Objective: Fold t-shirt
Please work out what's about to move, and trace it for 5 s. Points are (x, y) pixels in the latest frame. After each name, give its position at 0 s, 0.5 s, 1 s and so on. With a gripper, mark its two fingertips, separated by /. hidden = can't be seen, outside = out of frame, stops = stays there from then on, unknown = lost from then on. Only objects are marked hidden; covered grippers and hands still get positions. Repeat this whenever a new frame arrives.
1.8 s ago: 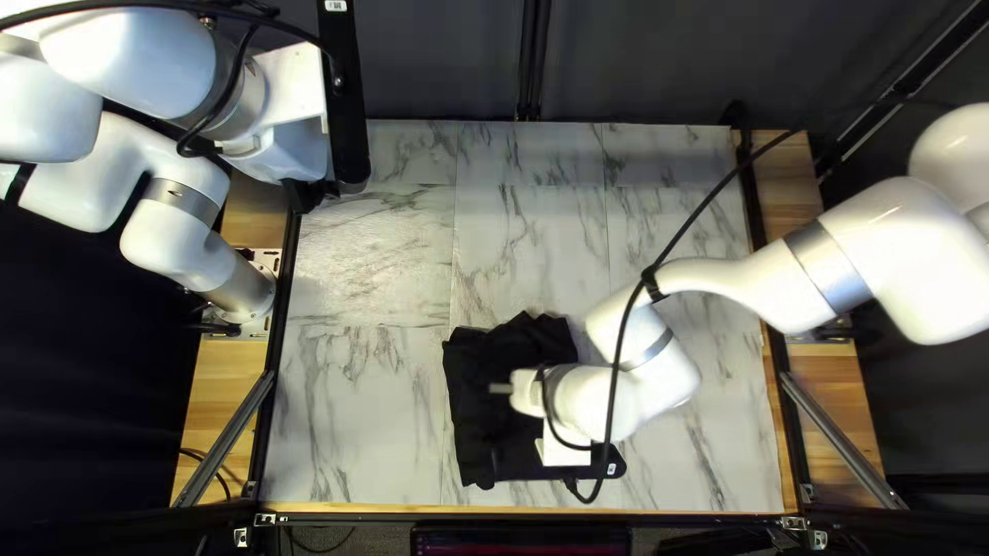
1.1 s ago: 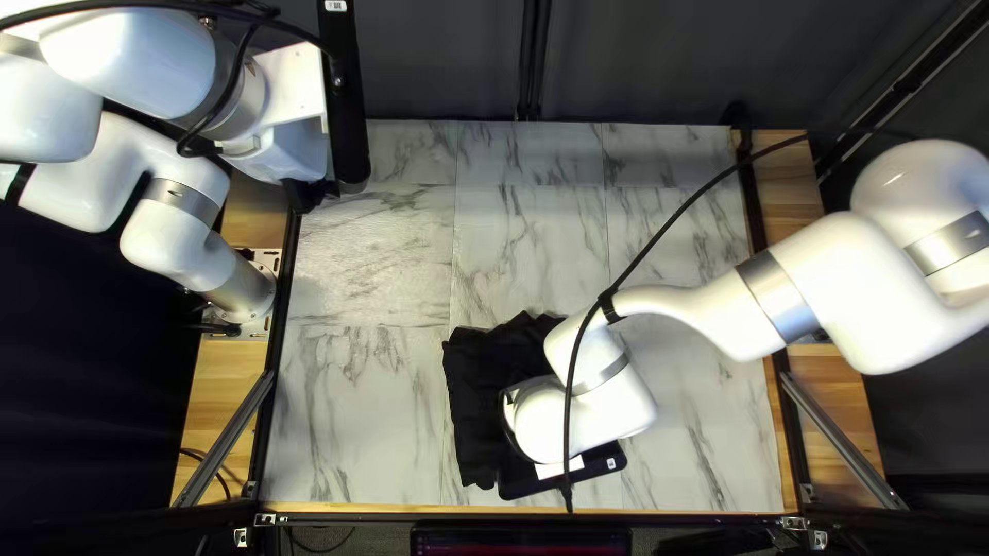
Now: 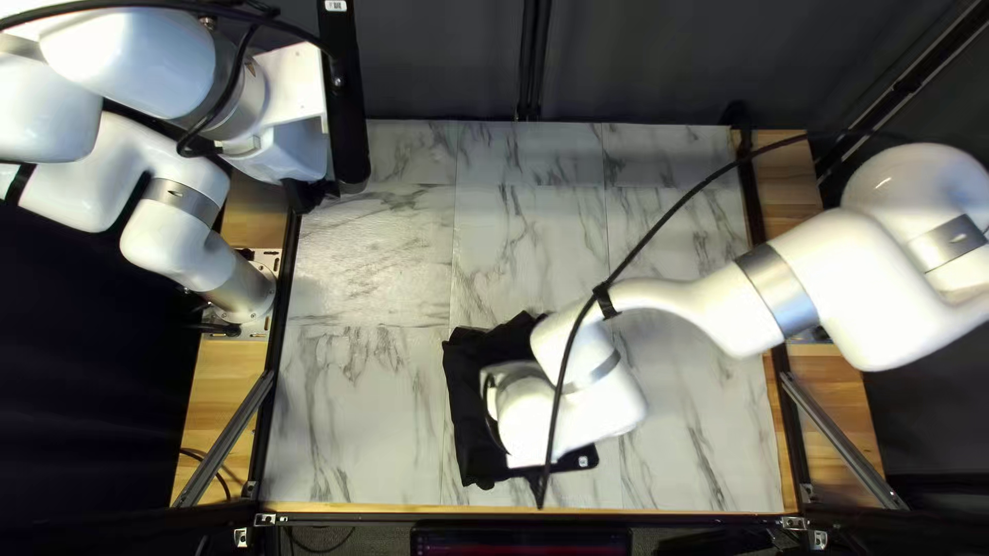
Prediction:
right gripper: (479, 381)/(535, 377) (458, 394)/(518, 390) (437, 407)/(501, 403) (443, 418)/(509, 412) (481, 408)/(543, 404) (520, 399)/(576, 397) (544, 374)/(600, 372) (596, 283)/(635, 277) (719, 179)/(736, 142) (702, 194)/(731, 151) (721, 187)/(757, 206)

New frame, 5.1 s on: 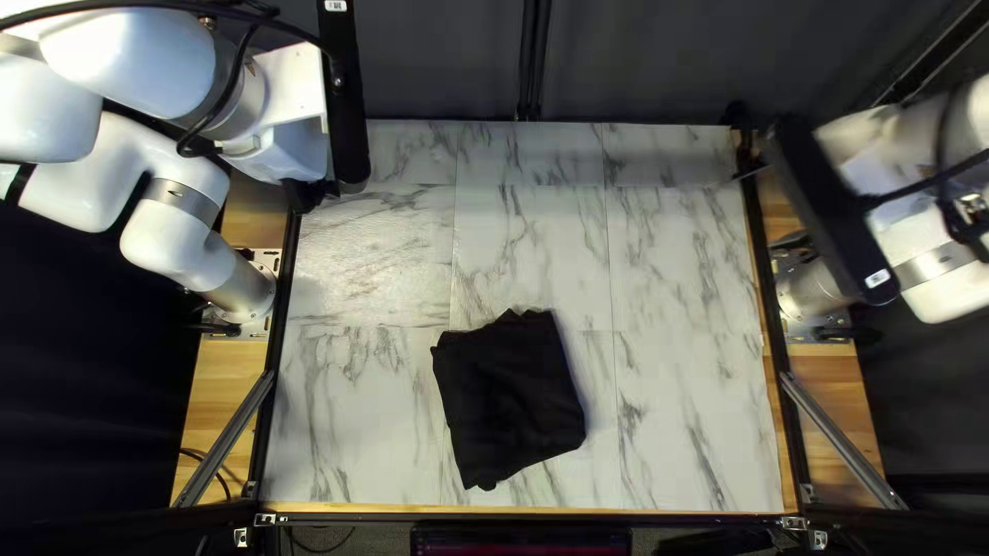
left gripper: (337, 195)/(303, 210) (337, 195)/(303, 210) (337, 195)/(303, 210) (337, 195)/(303, 210) (381, 222)/(347, 259) (437, 256)/(402, 319) (493, 290)/(457, 380) (492, 298)/(456, 379) (495, 310)/(459, 385) (488, 330)/(455, 400) (466, 341)/(440, 409)
right gripper: (732, 181)/(770, 229) (759, 165)/(786, 240) (770, 167)/(793, 246) stops

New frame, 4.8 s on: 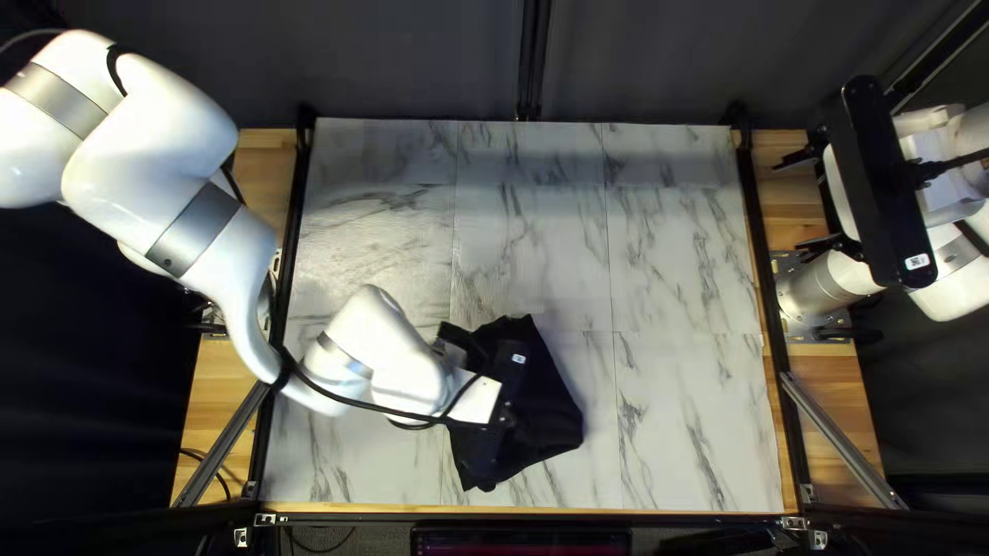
left gripper: (470, 340)/(442, 408) (461, 343)/(437, 412) (485, 373)/(456, 439) (515, 394)/(480, 458) (514, 398)/(480, 459) (505, 414)/(472, 471) (494, 446)/(465, 494) (483, 467)/(456, 509) (470, 446)/(444, 499) (458, 399)/(433, 462) (452, 338)/(429, 404)

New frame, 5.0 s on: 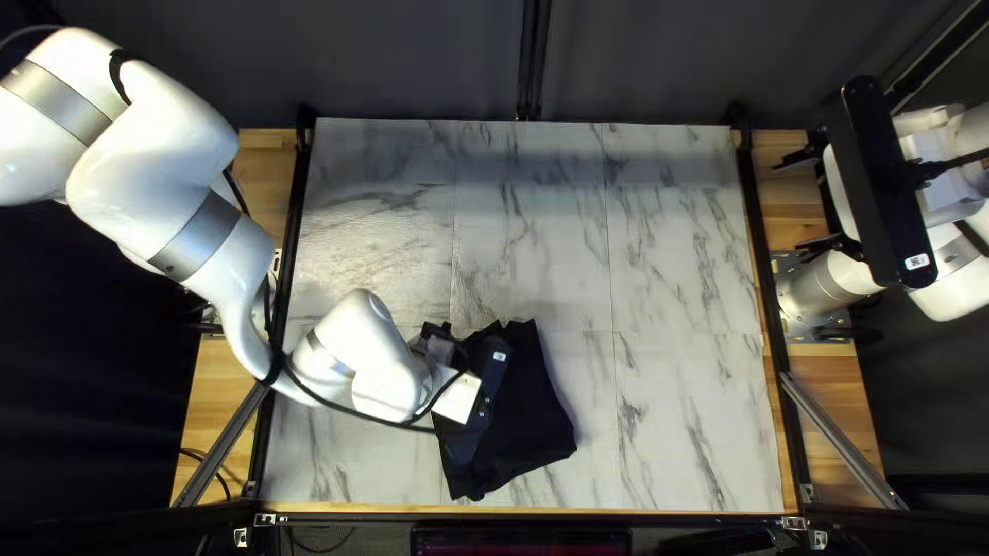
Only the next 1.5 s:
left gripper: (451, 335)/(428, 402) (440, 340)/(419, 403) (430, 338)/(412, 401) (425, 329)/(408, 394)

